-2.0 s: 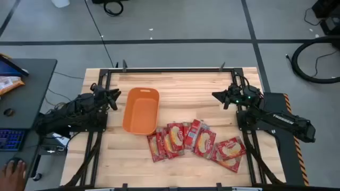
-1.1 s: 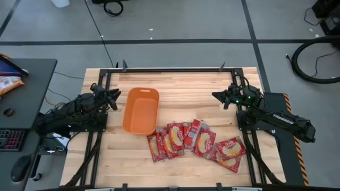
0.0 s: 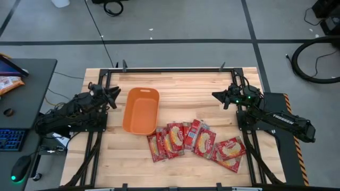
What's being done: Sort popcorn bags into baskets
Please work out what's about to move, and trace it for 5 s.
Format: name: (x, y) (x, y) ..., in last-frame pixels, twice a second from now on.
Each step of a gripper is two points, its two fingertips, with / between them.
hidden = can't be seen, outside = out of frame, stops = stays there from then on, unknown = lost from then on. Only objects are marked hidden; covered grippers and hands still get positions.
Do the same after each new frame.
robot's left gripper: (119, 87)/(121, 89) (120, 85)/(121, 87) (137, 101)/(137, 104) (149, 116)/(148, 120) (155, 130)/(155, 134) (159, 135)/(157, 143) (161, 142)/(158, 148) (161, 144)/(156, 148) (162, 141)/(157, 144) (160, 141)/(158, 143) (161, 142)/(160, 143)

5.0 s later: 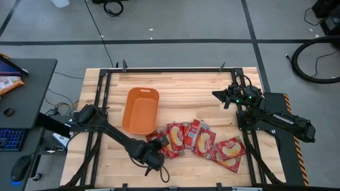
red popcorn bag: (166, 143) (166, 139) (158, 121) (151, 110) (148, 109) (145, 109) (142, 110) (146, 110) (140, 112) stops
robot's left gripper: (161, 142)/(160, 143) (164, 137)/(163, 138) (151, 118)/(151, 118) (144, 105)/(144, 106) (143, 106)/(143, 106) (137, 105)/(137, 105) (137, 106)/(137, 107) (142, 109)/(142, 109) (142, 110)/(140, 111) (142, 107)/(138, 107) (158, 114)/(157, 118)

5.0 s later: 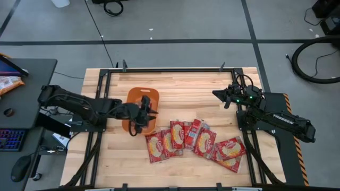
red popcorn bag: (177, 134) (177, 134) (177, 134) (177, 134) (177, 134) (177, 135) (178, 129) (164, 117) (149, 106) (145, 108) (142, 110)
robot's left gripper: (158, 114)/(157, 118) (167, 119)/(167, 123) (170, 127)/(168, 130) (172, 132)/(169, 135) (173, 132)/(170, 134) (172, 134)/(172, 134) (174, 129)/(174, 129) (159, 114)/(159, 114) (144, 102)/(144, 102) (139, 106)/(139, 106) (138, 108)/(138, 108)

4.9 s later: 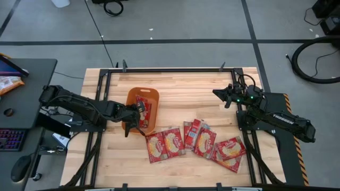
robot's left gripper: (138, 108)/(138, 108) (138, 108)/(138, 108) (139, 108)/(137, 109) (140, 105)/(137, 107) (147, 104)/(145, 106) (158, 104)/(156, 107) (165, 124)/(164, 128) (177, 130)/(175, 134) (179, 130)/(178, 134) (163, 122)/(163, 126) (155, 119)/(155, 123)

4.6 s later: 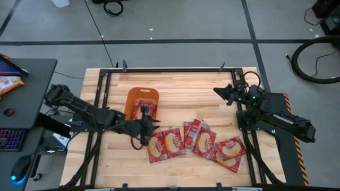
red popcorn bag: (231, 148) (231, 148) (231, 148) (231, 148) (231, 148) (231, 148) (229, 147) (221, 139) (216, 126) (216, 123) (216, 123)
red popcorn bag: (205, 142) (205, 142) (205, 142) (205, 142) (205, 142) (205, 142) (204, 142) (202, 142) (200, 137) stops
red popcorn bag with blue label: (195, 134) (195, 134) (195, 134) (195, 134) (195, 134) (195, 134) (195, 134) (194, 133) (189, 133) stops
robot's left gripper: (160, 121)/(160, 126) (155, 119)/(155, 123) (152, 117)/(153, 120) (151, 116)/(152, 119) stops
robot's right gripper: (213, 89)/(213, 88) (214, 91)/(214, 90) (205, 101)/(205, 101) (202, 118)/(202, 118) (204, 137)/(204, 137) (220, 149)/(221, 148) (228, 154)/(228, 149) (218, 140)/(219, 135) (209, 125)/(209, 121) (215, 130)/(216, 123) (214, 132)/(215, 124)

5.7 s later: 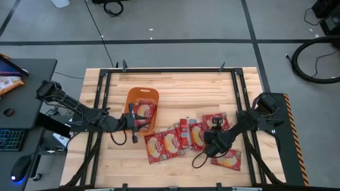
red popcorn bag: (216, 122) (202, 122) (185, 121) (169, 119) (163, 120) (156, 111) (150, 113) (145, 113) stops
robot's left gripper: (151, 118)/(151, 122) (158, 120)/(159, 125) (160, 118)/(161, 125) (161, 117)/(161, 127) (161, 118)/(161, 121) (152, 111)/(152, 113) (138, 106)/(138, 107) (140, 108)/(140, 114) (148, 115)/(148, 123) (151, 111)/(153, 119) (158, 113)/(159, 121)
robot's right gripper: (213, 129)/(213, 128) (201, 128)/(201, 128) (182, 122)/(182, 122) (173, 121)/(173, 121) (168, 120)/(168, 120) (177, 113)/(178, 108) (186, 117)/(187, 111) (188, 121)/(188, 115) (189, 126)/(190, 121) (193, 139)/(194, 134) (206, 146)/(207, 141)

